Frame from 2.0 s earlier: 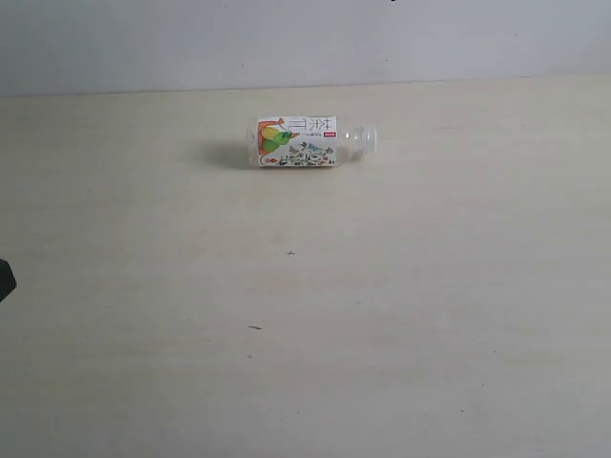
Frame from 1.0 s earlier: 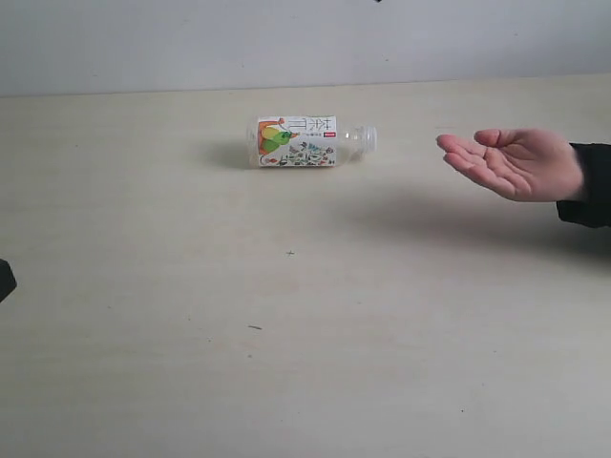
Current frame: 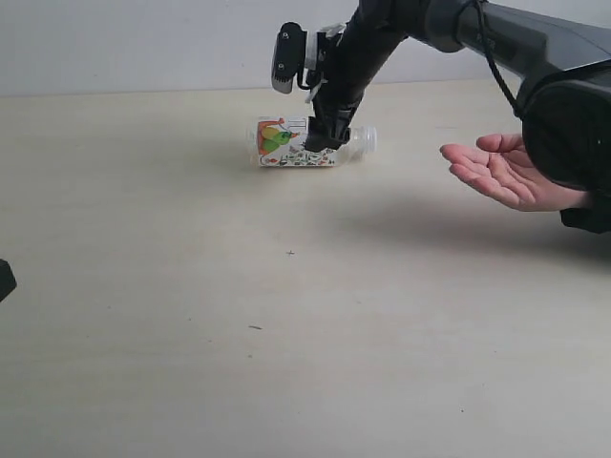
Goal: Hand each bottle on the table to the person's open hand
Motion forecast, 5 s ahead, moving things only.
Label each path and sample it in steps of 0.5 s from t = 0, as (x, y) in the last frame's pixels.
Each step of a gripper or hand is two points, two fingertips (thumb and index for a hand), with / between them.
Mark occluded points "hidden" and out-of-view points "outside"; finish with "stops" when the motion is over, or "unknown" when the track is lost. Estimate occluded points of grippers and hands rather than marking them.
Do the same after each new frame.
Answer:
clear plastic bottle with fruit label: (309, 142) (311, 141) (306, 93) (382, 77) (457, 61) (533, 46) (529, 117) (531, 141) (529, 142) (527, 141) (521, 151)
person's hand: (478, 142)/(442, 149) (476, 145)/(439, 155) (476, 148)/(440, 159) (477, 145)/(441, 156) (478, 143)/(441, 153) (479, 140)/(442, 150) (477, 140)/(440, 147) (476, 139)/(443, 144) stops
robot's right gripper: (314, 150)/(318, 103) (317, 170)/(320, 128) (308, 130)/(324, 93) (379, 15)/outside outside (484, 70)/(556, 52) (485, 142)/(554, 129) (493, 163)/(561, 148) (488, 160)/(555, 146) (488, 160)/(555, 146) (480, 159)/(560, 142)

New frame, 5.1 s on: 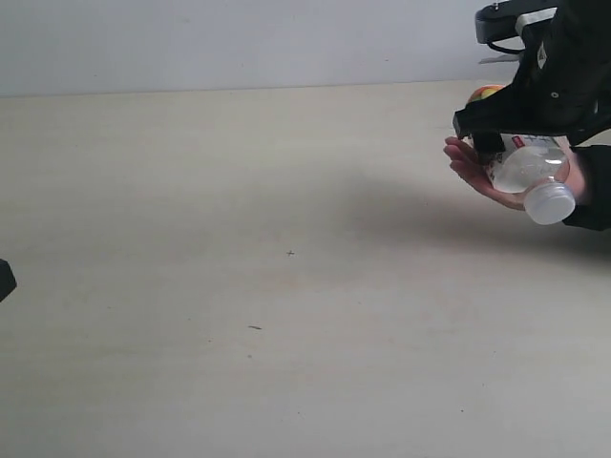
clear plastic bottle with fruit label: (519, 154) (523, 154) (541, 155) (553, 158) hidden hidden hidden hidden hidden hidden hidden
person's hand: (479, 134)/(447, 141) (489, 127)/(453, 136) (510, 124)/(472, 135) (526, 123)/(487, 136) outside outside outside outside outside outside outside
robot's right gripper: (482, 158)/(566, 138) (492, 126)/(572, 104) (519, 93)/(520, 93) (487, 105)/(487, 105) (490, 85)/(491, 85) outside outside outside outside stops

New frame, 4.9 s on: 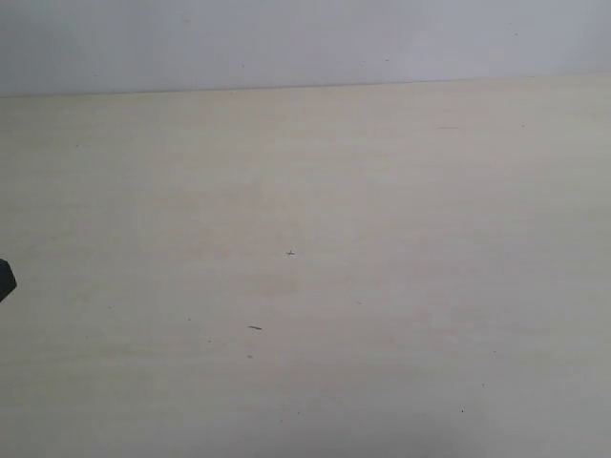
robot's left gripper: (10, 276)/(10, 277) outside outside outside outside outside outside outside stops

